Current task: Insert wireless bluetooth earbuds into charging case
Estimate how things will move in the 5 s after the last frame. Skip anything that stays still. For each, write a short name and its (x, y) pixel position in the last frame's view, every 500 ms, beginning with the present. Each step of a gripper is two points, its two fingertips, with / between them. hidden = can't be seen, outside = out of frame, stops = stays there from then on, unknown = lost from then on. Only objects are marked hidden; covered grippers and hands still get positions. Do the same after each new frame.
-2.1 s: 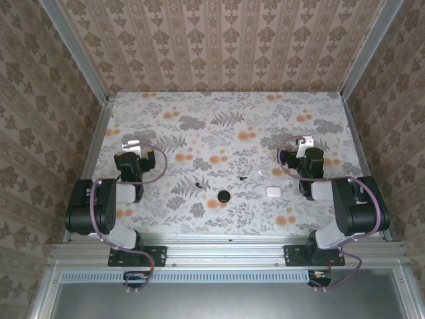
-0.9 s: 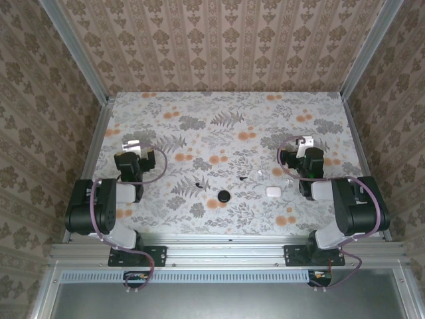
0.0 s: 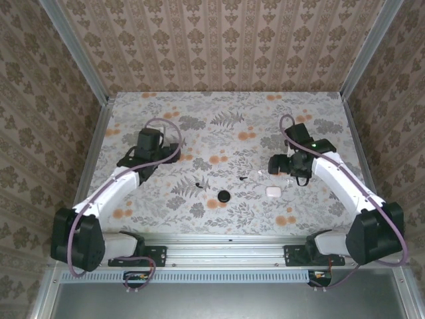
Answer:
white charging case: (273, 191) (273, 191) (273, 191) (263, 187) (251, 182) (233, 173) (216, 164) (209, 168) stops
robot's left gripper: (156, 149)/(175, 148) (169, 159)/(188, 159) (170, 161)/(188, 161) (169, 162)/(188, 162) (180, 162)/(196, 165) (202, 166)/(211, 178) (205, 165)/(213, 177) (206, 163)/(213, 172) (207, 165)/(210, 170) (210, 164)/(213, 167) (210, 168)/(212, 171)
robot's right gripper: (274, 171)/(295, 173) (267, 189)/(287, 188) (265, 193)/(284, 190) (266, 193)/(279, 190) (257, 183)/(269, 183) (227, 165)/(236, 169) (212, 159)/(220, 162) (206, 164)/(214, 166) (205, 165)/(212, 168) (208, 165)/(220, 166) (221, 162)/(235, 158)

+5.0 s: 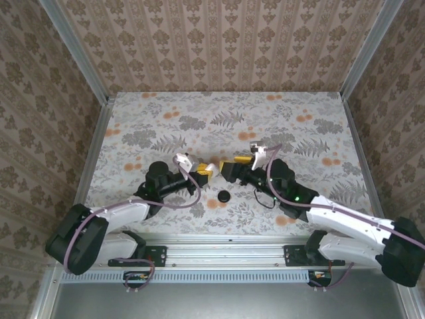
white charging case: (210, 169) (219, 171) (222, 175) (224, 176) (226, 177) (231, 179) (228, 184) (225, 184) stops
robot's left gripper: (210, 168)/(212, 171) (217, 167)/(219, 170) (221, 172)/(222, 176) (223, 174)/(223, 178) (222, 171)/(223, 182) (217, 176)/(219, 190) (220, 184)/(221, 197) (223, 182)/(224, 194) (224, 183)/(225, 192) stops
robot's right gripper: (221, 162)/(235, 158) (238, 172)/(248, 158) (233, 186)/(235, 170) (228, 182)/(228, 171) (230, 180)/(230, 176) (236, 183)/(236, 179) (232, 187)/(232, 183) (229, 189)/(228, 185) (226, 188)/(225, 184) (227, 192)/(225, 180) (228, 189)/(227, 176)

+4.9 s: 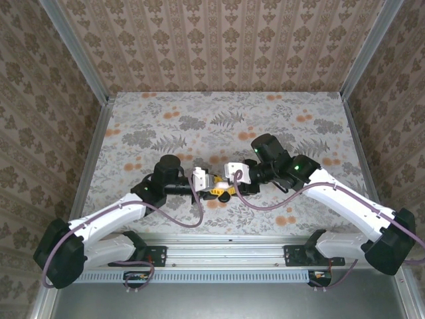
white charging case: (222, 185) (222, 185) (222, 183) (222, 181) (219, 177) (218, 176) (218, 175) (217, 175) stops
robot's left gripper: (224, 184)/(224, 190) (224, 185)/(224, 190) (224, 183)/(224, 188) (222, 182)/(223, 188) (219, 179)/(220, 184) (218, 177)/(220, 182) stops
robot's right gripper: (228, 190)/(227, 176) (228, 189)/(226, 176) (228, 186)/(227, 173) (229, 174)/(230, 160) (229, 169)/(230, 155) (233, 163)/(237, 151) (247, 165)/(251, 152) (262, 169)/(260, 156) (263, 166)/(258, 157) (263, 166)/(257, 158) (263, 170)/(257, 163)

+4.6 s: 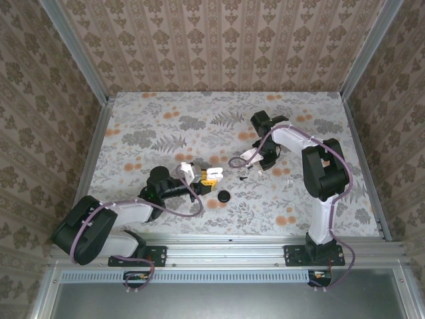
robot's right gripper: (263, 167)/(257, 159) (263, 172)/(258, 165) (263, 175)/(257, 168) (263, 177)/(258, 170) (263, 178)/(257, 170) (255, 178)/(249, 172) (259, 171)/(253, 164) (260, 169)/(255, 162) (261, 172)/(255, 166) (261, 173)/(255, 167) (260, 173)/(257, 170)

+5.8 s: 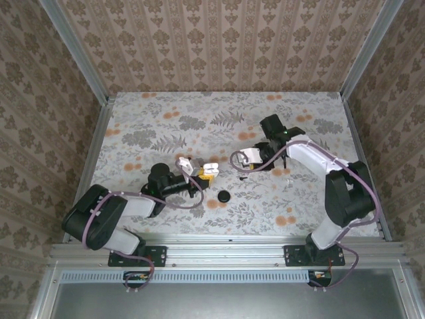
white charging case: (211, 170) (214, 170) (220, 163) (220, 161) (219, 160) (218, 160) stops
white earbud: (251, 166) (241, 167) (237, 153) (226, 152) (222, 154) (218, 156) (216, 158) (215, 158) (215, 158) stops
robot's left gripper: (212, 172)/(214, 175) (217, 171)/(219, 174) (222, 165)/(224, 169) (223, 162)/(225, 166) (223, 160)/(225, 164) (222, 160)/(225, 163) (222, 159)/(225, 163) (222, 160)/(224, 164) (221, 160)/(223, 164) (219, 160)/(222, 164) (218, 162)/(221, 166)
robot's right gripper: (250, 168)/(249, 163) (240, 164)/(241, 160) (237, 152)/(239, 149) (226, 153)/(228, 150) (220, 155)/(223, 152) (218, 157)/(220, 154) (218, 158)/(220, 156) (216, 159)/(219, 157) (215, 160)/(217, 157) stops

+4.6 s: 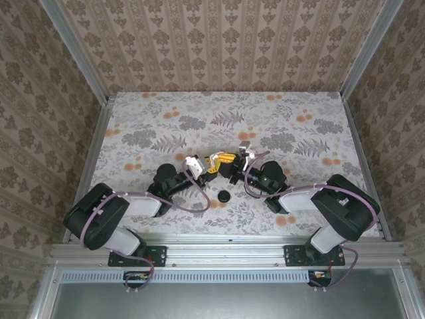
robot's right gripper: (215, 160)/(217, 157) (213, 163)/(215, 160) (212, 164)/(213, 161) (214, 162)/(216, 159) (212, 164)/(214, 161) (213, 164)/(214, 161) (213, 165)/(214, 163) (215, 167)/(216, 164) stops

